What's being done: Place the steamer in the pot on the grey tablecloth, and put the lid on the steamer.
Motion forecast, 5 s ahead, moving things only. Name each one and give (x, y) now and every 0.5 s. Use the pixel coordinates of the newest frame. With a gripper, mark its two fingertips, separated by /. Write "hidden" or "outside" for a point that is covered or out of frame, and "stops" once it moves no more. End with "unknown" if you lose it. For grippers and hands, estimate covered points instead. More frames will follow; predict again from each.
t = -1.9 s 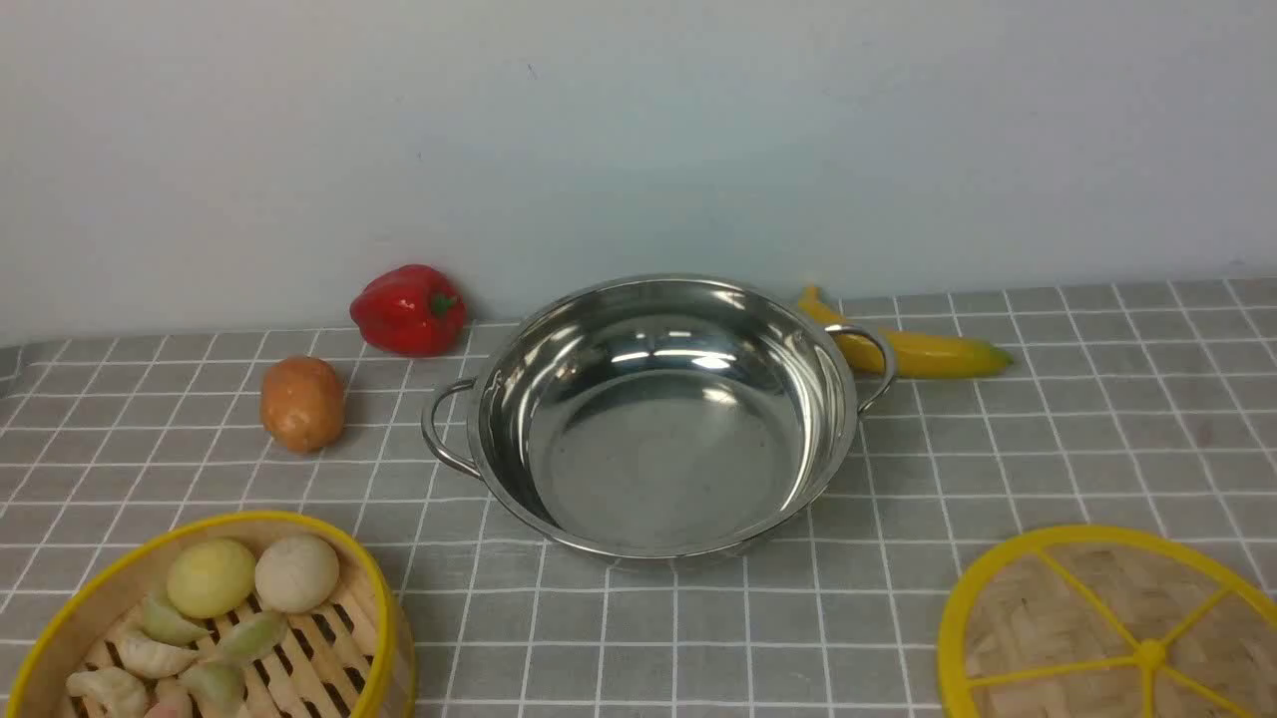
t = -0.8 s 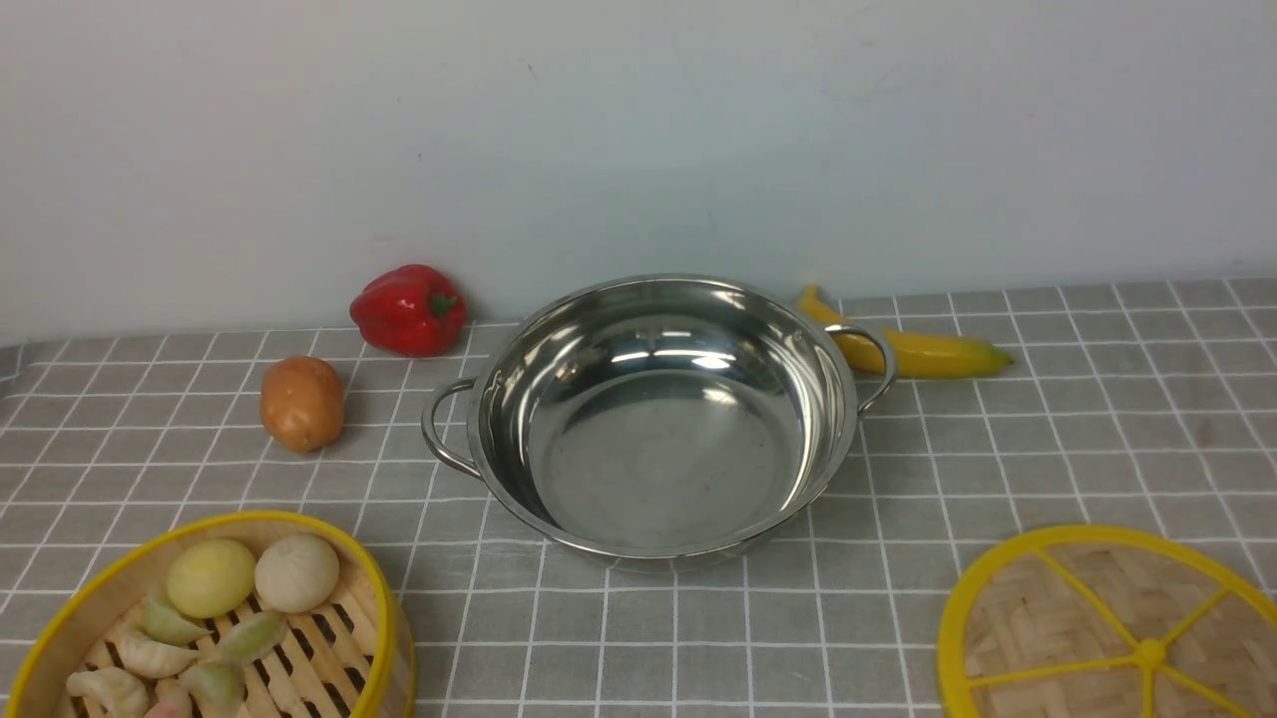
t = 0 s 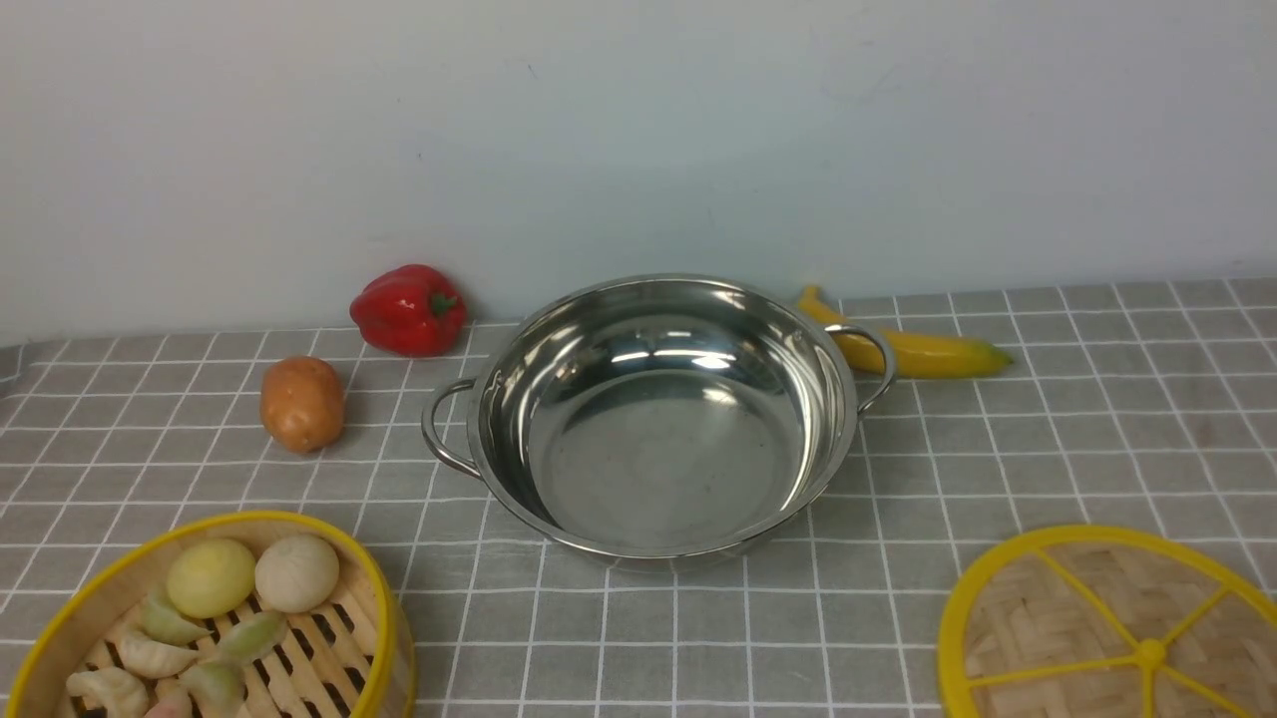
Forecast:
bamboo steamer basket with food: (211, 672) (211, 672) (211, 672) (211, 672) (211, 672) (211, 672) (211, 672) (211, 672) (211, 672) (211, 672) (287, 590)
robot's left gripper: outside outside/(50, 649) outside/(101, 671) (85, 649)/(205, 676) (103, 605)/(218, 626) (163, 659)/(267, 683) outside (267, 671)/(320, 706) outside outside outside

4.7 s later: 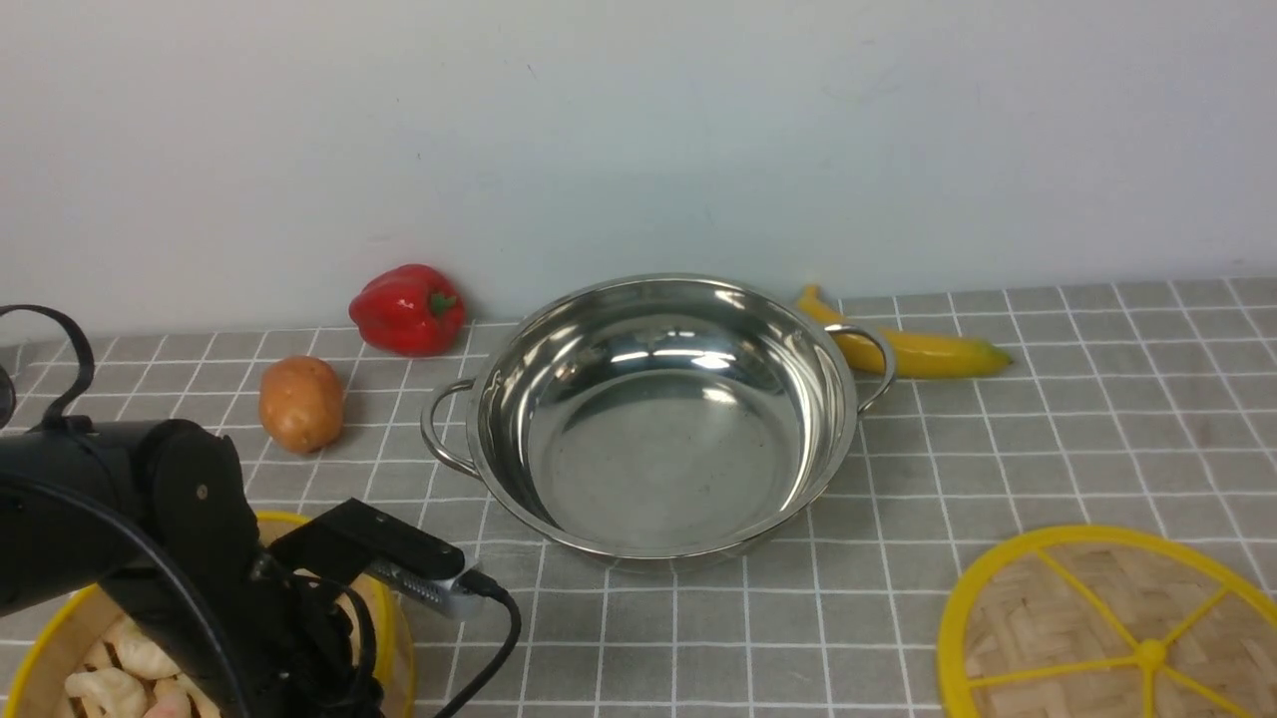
bamboo steamer basket with food: (211, 672) (338, 535) (464, 399) (576, 303) (630, 371) (648, 404) (657, 418) stops
robot's left gripper: outside outside (380, 431)/(386, 438) (612, 391)/(614, 399) (633, 466)/(634, 474) (655, 480)/(656, 487) (673, 489)/(676, 511) (654, 306)/(686, 387) outside outside (123, 225)/(164, 230)

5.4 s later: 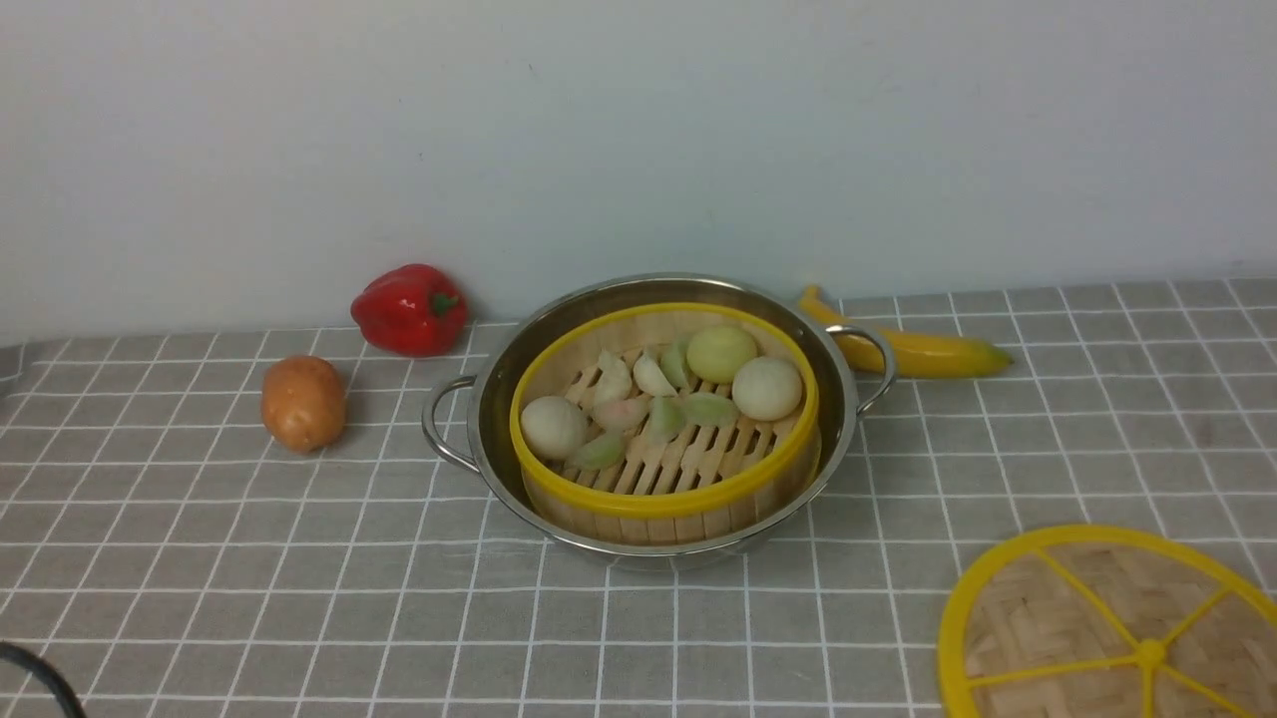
robot's right gripper: outside outside outside outside outside outside outside outside outside (1174, 594)/(1221, 576) (1141, 677)/(1190, 653)

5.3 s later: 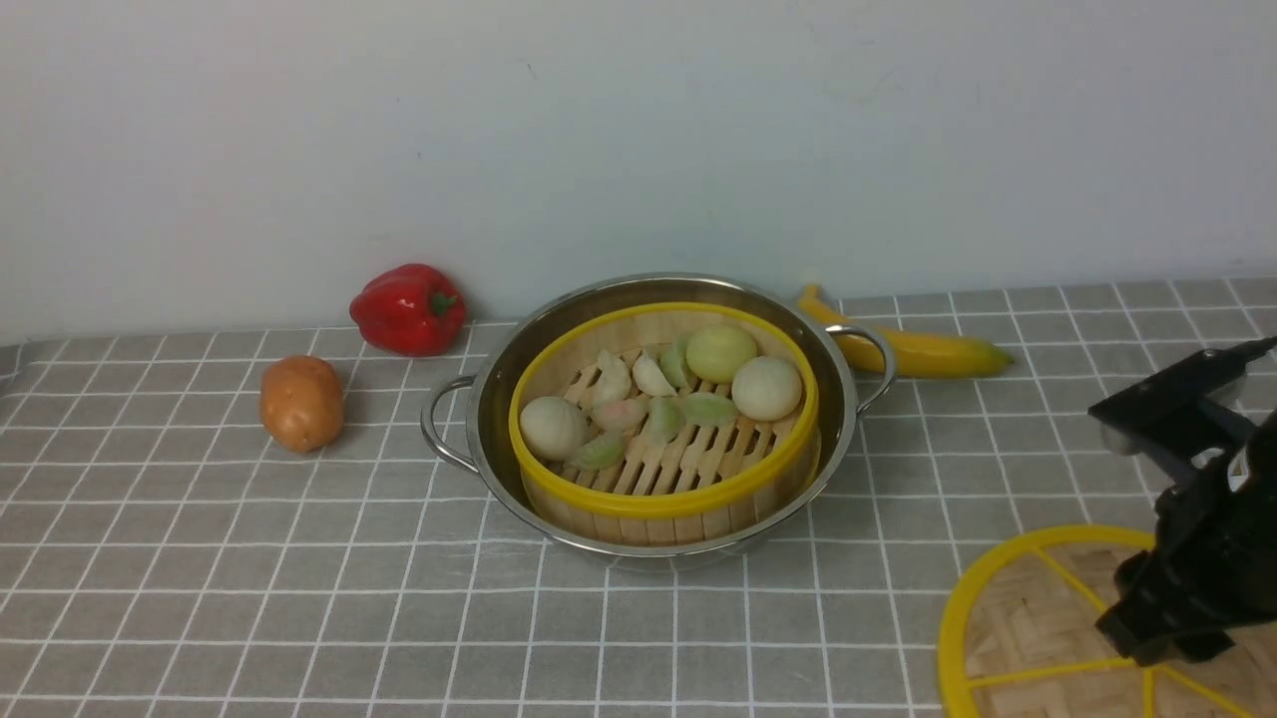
woven lid with yellow rim: (1143, 664) (1143, 664) (1129, 662) (1093, 507) (837, 362) (708, 335) (680, 340) (669, 339) (667, 351) stops
robot's right gripper: (1141, 648)/(1192, 623) (1144, 671)/(1189, 649) (1142, 667)/(1165, 657) (1119, 492)/(1143, 482) (889, 306)/(907, 292) (729, 318)/(742, 301) (711, 319)/(722, 302) (693, 315)/(703, 298) (691, 325)/(702, 308) stops

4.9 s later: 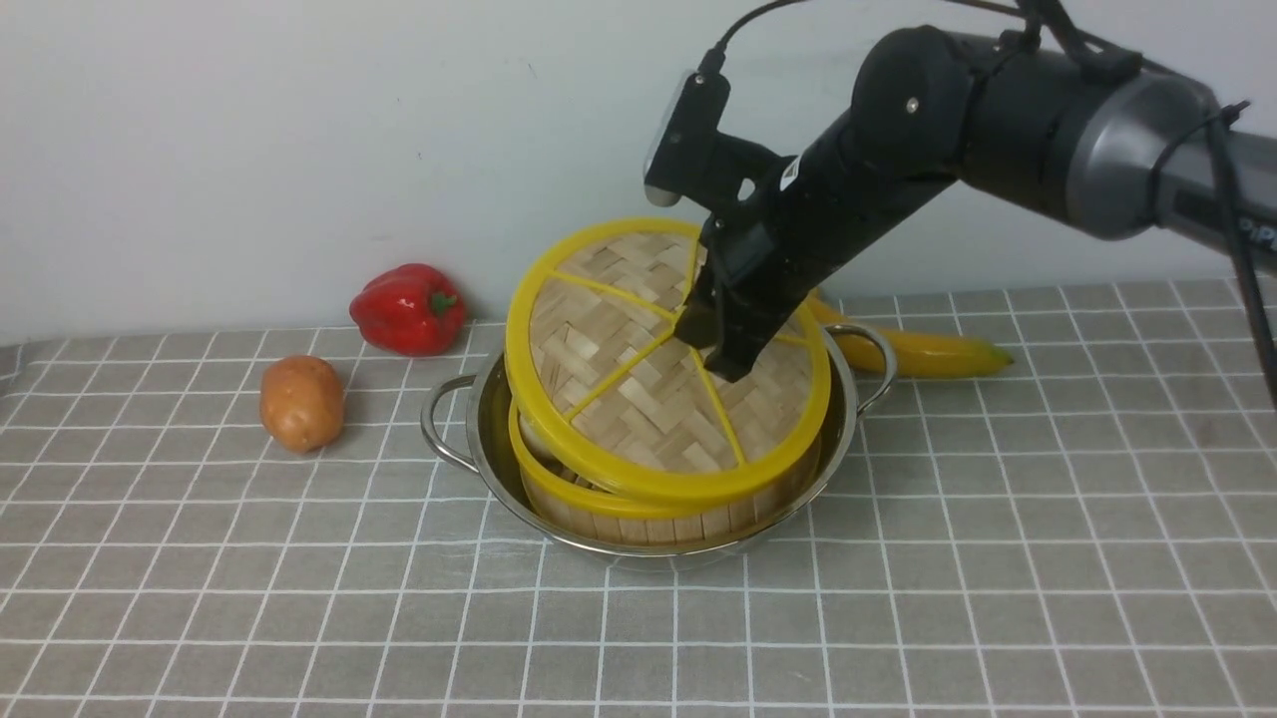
woven lid with yellow rim: (668, 363) (663, 352) (657, 357) (617, 303) (641, 273) (678, 327) (664, 333) (651, 343) (651, 349) (651, 352) (651, 360)
robot's right gripper: (689, 335)/(697, 316) (685, 322)/(692, 303) (672, 327)/(679, 307) (649, 291)/(657, 270) (670, 257)/(678, 236) (702, 298)/(711, 278) (687, 309)/(695, 289) (672, 317)/(681, 297) (671, 322)/(679, 302) (667, 329)/(674, 310) (665, 331)/(672, 311)

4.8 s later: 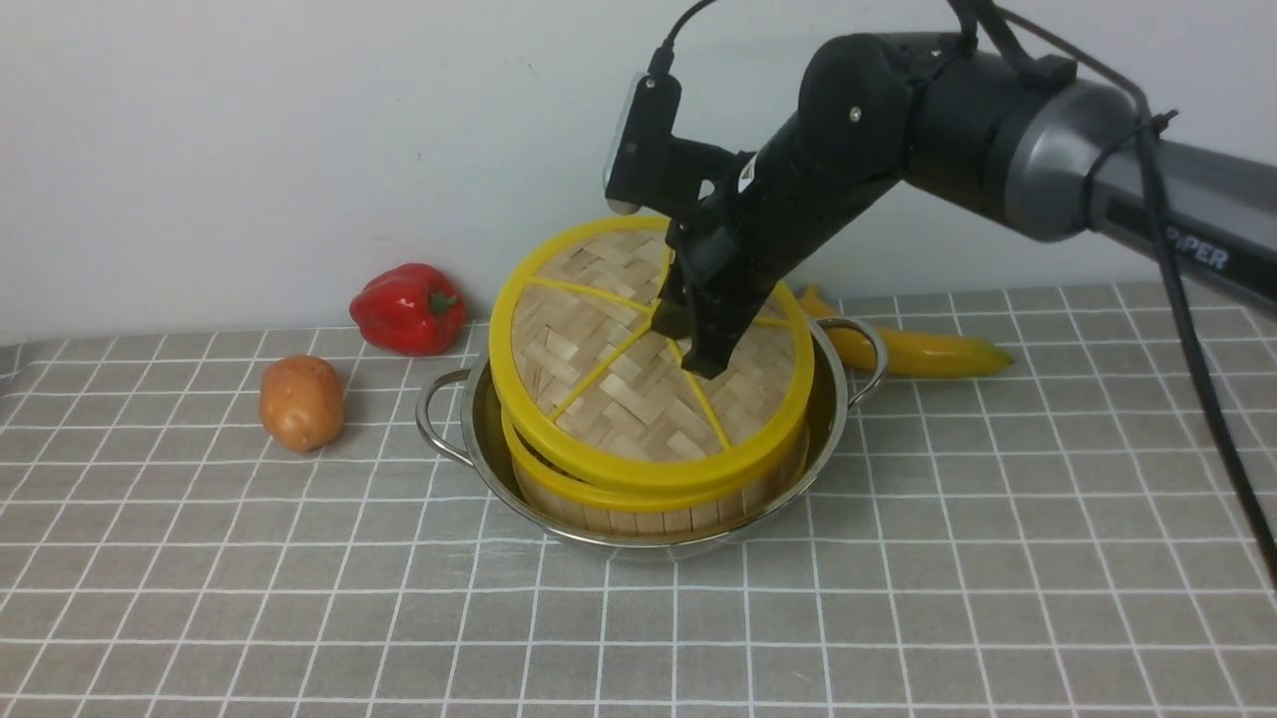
woven lid with yellow rim: (651, 357) (651, 365) (651, 376) (651, 385) stops
robot's right gripper: (666, 327)/(673, 308) (663, 337)/(669, 317) (662, 341)/(669, 320) (648, 323)/(664, 274) (653, 340)/(665, 305) (653, 349)/(663, 319) (658, 187)/(676, 149) outside outside outside outside

